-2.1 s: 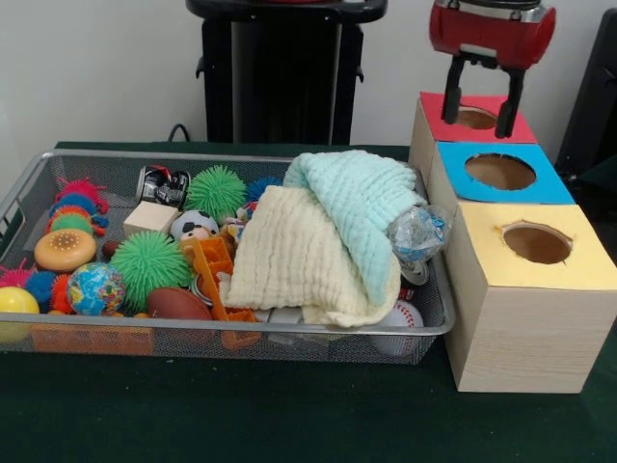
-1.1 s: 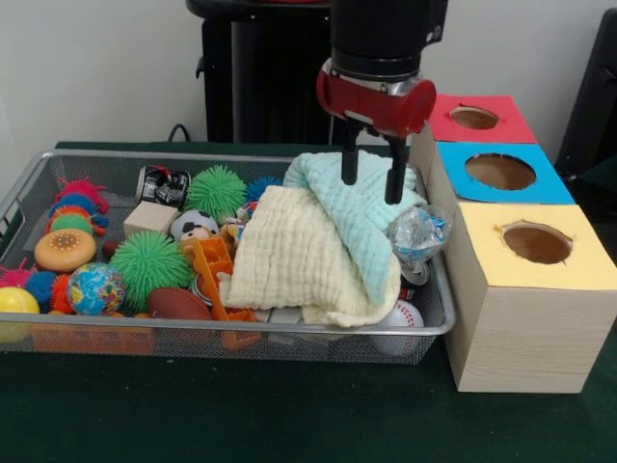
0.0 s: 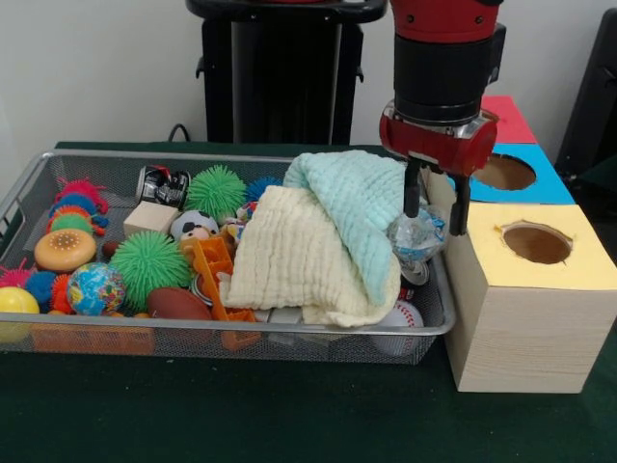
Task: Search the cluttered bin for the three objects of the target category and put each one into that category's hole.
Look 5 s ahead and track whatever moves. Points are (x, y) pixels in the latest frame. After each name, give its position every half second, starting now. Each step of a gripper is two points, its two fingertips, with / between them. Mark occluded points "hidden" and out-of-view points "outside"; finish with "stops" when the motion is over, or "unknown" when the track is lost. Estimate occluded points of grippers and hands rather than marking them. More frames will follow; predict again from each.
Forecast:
gripper: (444, 228)/(410, 215) (447, 239)/(414, 227) (440, 235)/(406, 221) (417, 201)/(387, 185) (393, 216)/(366, 198) (394, 248)/(365, 232) (422, 207)/(389, 194) (443, 196)/(409, 183) (431, 217)/(399, 204) (424, 254)/(393, 240) (427, 261)/(396, 247)

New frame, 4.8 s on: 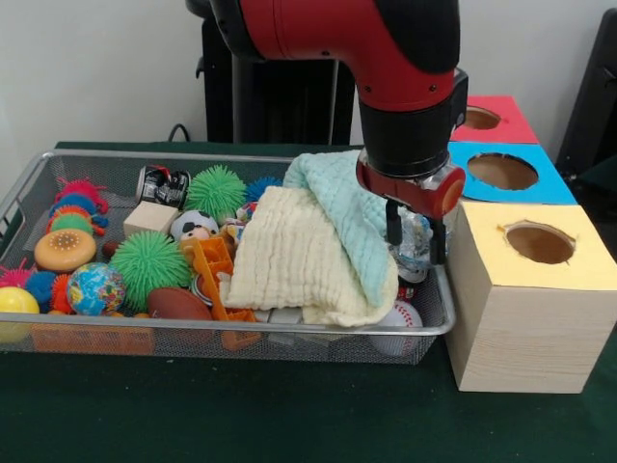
crushed clear plastic bottle: (415, 239) (415, 231) (416, 229) hidden hidden (411, 224) (413, 223) (415, 223) (416, 219) stops
gripper: (427, 259)/(396, 245) (426, 262)/(396, 248) (428, 261)/(398, 246) (421, 246)/(408, 240) (397, 202)/(397, 202) (383, 216)/(383, 216) (393, 228)/(363, 213) (394, 212)/(363, 197) (390, 223)/(361, 208) (392, 222)/(366, 207) (393, 227)/(369, 210)

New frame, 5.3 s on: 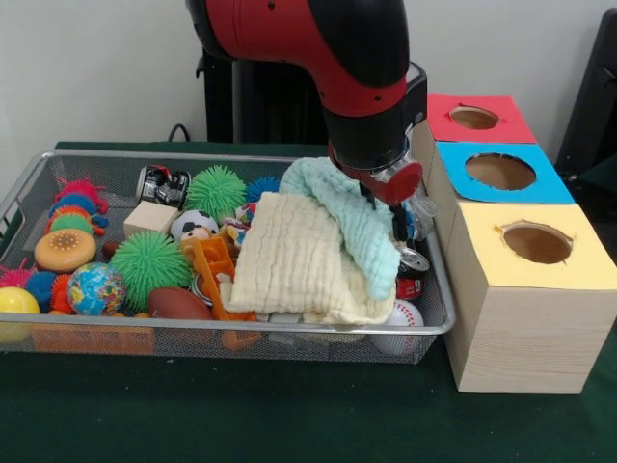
crushed clear plastic bottle: (414, 217) (412, 216) (411, 216) (408, 220) (404, 225) stops
gripper: (393, 234)/(370, 217) (396, 213)/(372, 197) (400, 178)/(376, 163) (400, 195)/(378, 179) (377, 217)/(354, 204) (387, 213)/(361, 203) (412, 186)/(383, 179) (416, 196)/(385, 192) (416, 211)/(384, 209) (415, 218)/(382, 217) (415, 223)/(381, 222)

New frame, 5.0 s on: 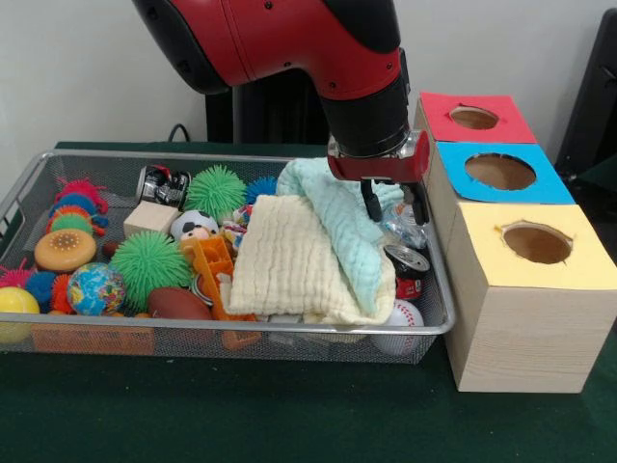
crushed clear plastic bottle: (404, 226) (400, 226) (395, 222) (390, 208) (392, 207) (395, 211) stops
gripper: (415, 223)/(381, 222) (411, 234)/(378, 232) (401, 232)/(369, 229) (395, 213)/(364, 210) (399, 183)/(377, 181) (383, 179)/(383, 179) (391, 200)/(381, 201) (408, 199)/(376, 200) (403, 199)/(371, 202) (388, 196)/(356, 202) (398, 176)/(368, 188)

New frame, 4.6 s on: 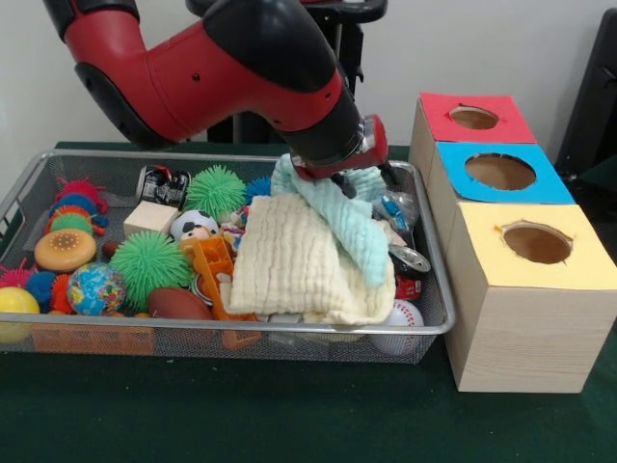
crushed clear plastic bottle: (395, 212) (396, 214) (397, 219) (398, 223) (398, 223) (397, 224) (395, 225) stops
light blue towel: (338, 203) (345, 202) (348, 207) (346, 215) (346, 213) (346, 210) (344, 209) (341, 208) stops
gripper: (388, 190)/(358, 198) (405, 170)/(376, 184) (425, 185)/(396, 200) (433, 230)/(402, 247) (435, 222)/(404, 239) (426, 210)/(396, 225) (417, 214)/(387, 227) (400, 216)/(370, 228) (392, 219)/(361, 229) (395, 219)/(365, 230) (395, 213)/(364, 223)

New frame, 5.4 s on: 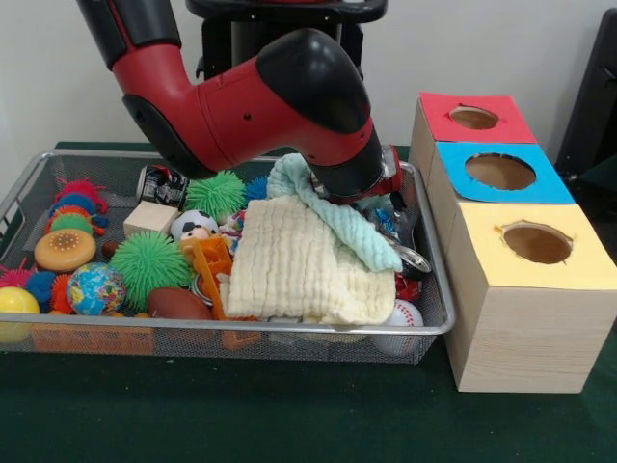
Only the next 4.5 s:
crushed clear plastic bottle: (392, 225) (391, 225) (390, 224) (377, 215) (353, 198) (344, 190) (358, 164) (374, 134) (404, 106) (447, 94)
light blue towel: (338, 205) (336, 205) (335, 205) (330, 204) (323, 199) (326, 194) stops
small orange basketball: hidden (384, 201) (383, 199) (378, 190) (377, 200) (383, 224) stops
gripper: (395, 212)/(365, 222) (395, 216)/(365, 225) (391, 216)/(369, 224) (383, 207)/(363, 213) (354, 192)/(337, 197) (329, 190)/(329, 190) (334, 161)/(334, 161) (355, 128)/(355, 128) (382, 94)/(382, 94) (435, 74)/(435, 74)

